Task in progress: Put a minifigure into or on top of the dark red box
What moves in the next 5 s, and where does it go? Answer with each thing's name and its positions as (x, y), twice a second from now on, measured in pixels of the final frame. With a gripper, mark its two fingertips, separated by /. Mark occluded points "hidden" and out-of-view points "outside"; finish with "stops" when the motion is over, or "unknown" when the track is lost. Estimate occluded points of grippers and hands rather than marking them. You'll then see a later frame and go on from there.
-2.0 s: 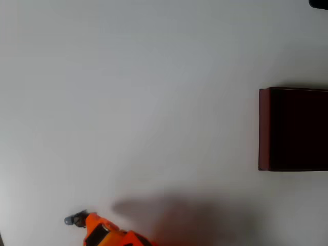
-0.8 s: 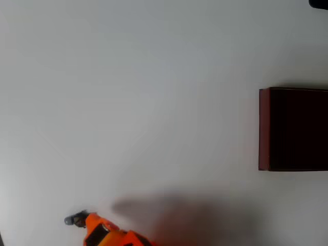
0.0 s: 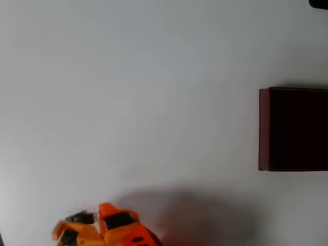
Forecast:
orange robot gripper: (103, 204)/(101, 213) (121, 166)/(115, 176) (142, 135)/(135, 147) (172, 128)/(147, 163) (180, 145)/(145, 177) (156, 161)/(123, 192) (137, 174)/(103, 206) (95, 201)/(86, 231) (81, 202)/(80, 236) (76, 197)/(77, 235) (87, 203)/(84, 238)

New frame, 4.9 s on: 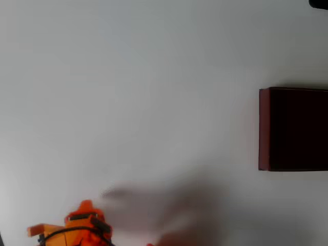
dark grey minifigure: hidden (81, 219) hidden hidden hidden hidden hidden hidden (74, 226) stops
orange robot gripper: (87, 201)/(84, 237) (91, 209)/(85, 241) (90, 209)/(83, 240) (89, 209)/(81, 238) (88, 209)/(78, 237) (86, 213)/(76, 237) (86, 215)/(77, 238) (87, 215)/(78, 239) (91, 217)/(84, 241) (86, 220)/(81, 240) (88, 222)/(82, 239)

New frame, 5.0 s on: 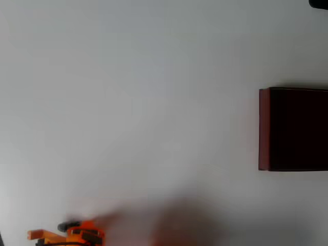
dark grey minifigure: (74, 226) (73, 227) (70, 233) (74, 232) (83, 218) (114, 181) hidden hidden hidden hidden hidden
orange robot gripper: (88, 222)/(82, 239) (84, 224)/(80, 237) (83, 226)/(80, 239) (88, 224)/(85, 237) (102, 211)/(98, 223) (136, 177)/(130, 189) (227, 143)/(219, 154) (270, 131)/(257, 147) (298, 125)/(279, 146) (307, 125)/(285, 150) (238, 150)/(224, 168)

